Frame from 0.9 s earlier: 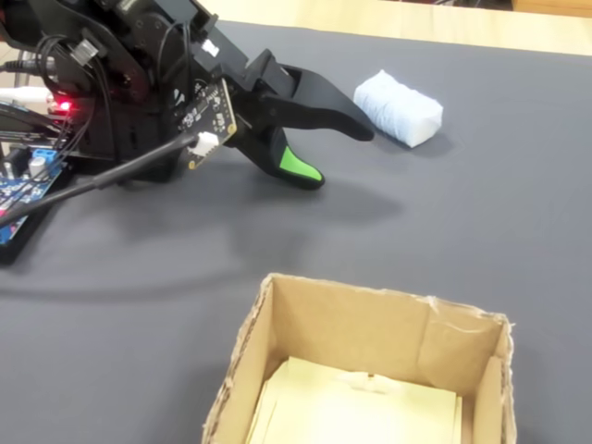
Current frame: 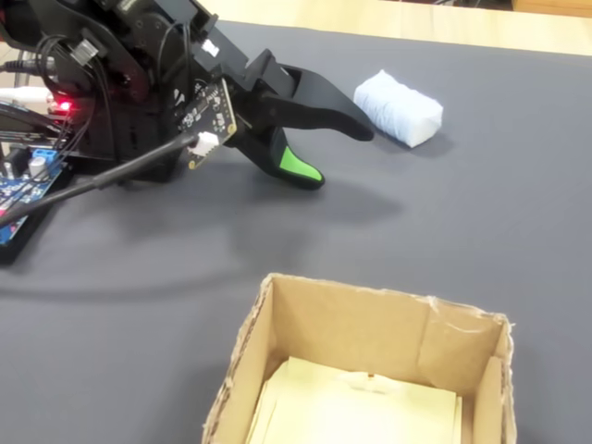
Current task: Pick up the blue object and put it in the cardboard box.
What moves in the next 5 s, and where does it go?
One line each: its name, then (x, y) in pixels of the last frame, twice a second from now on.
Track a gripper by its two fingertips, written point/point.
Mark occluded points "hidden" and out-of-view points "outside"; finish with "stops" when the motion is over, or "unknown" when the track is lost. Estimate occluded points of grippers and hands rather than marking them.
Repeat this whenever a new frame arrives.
light blue yarn-wrapped block: (399, 108) (399, 108) (399, 108) (399, 108) (399, 108) (399, 108) (399, 108) (399, 108) (399, 108) (395, 115) (415, 90)
gripper: (357, 155)/(320, 181) (357, 155)/(320, 180) (357, 155)/(320, 181) (357, 155)/(320, 181) (364, 136)/(328, 169) (364, 90)/(338, 134) (376, 60)/(353, 105) (418, 65)/(391, 105) (405, 99)/(381, 130) (403, 104)/(389, 124) (440, 66)/(420, 92)

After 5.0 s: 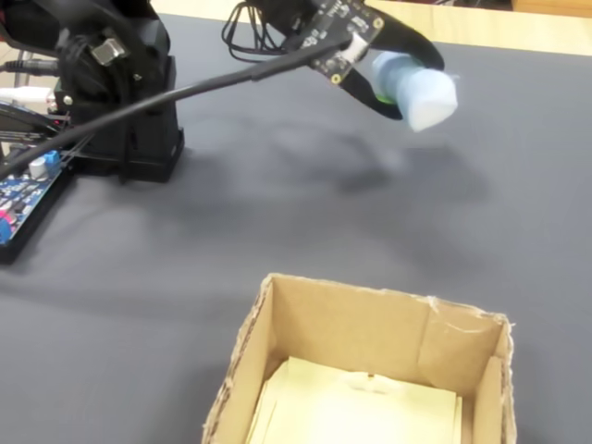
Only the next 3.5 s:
light blue yarn-wrapped block: (415, 90) (401, 111) (395, 153) (359, 277) (357, 360) (356, 424) (360, 417) (359, 417)
gripper: (440, 66)/(420, 92) (428, 97)/(407, 123) (425, 127)/(412, 149) (355, 292)/(349, 296) (362, 286)/(343, 296) (486, 114)/(436, 167) (424, 102)/(386, 147) (365, 156)/(329, 186)

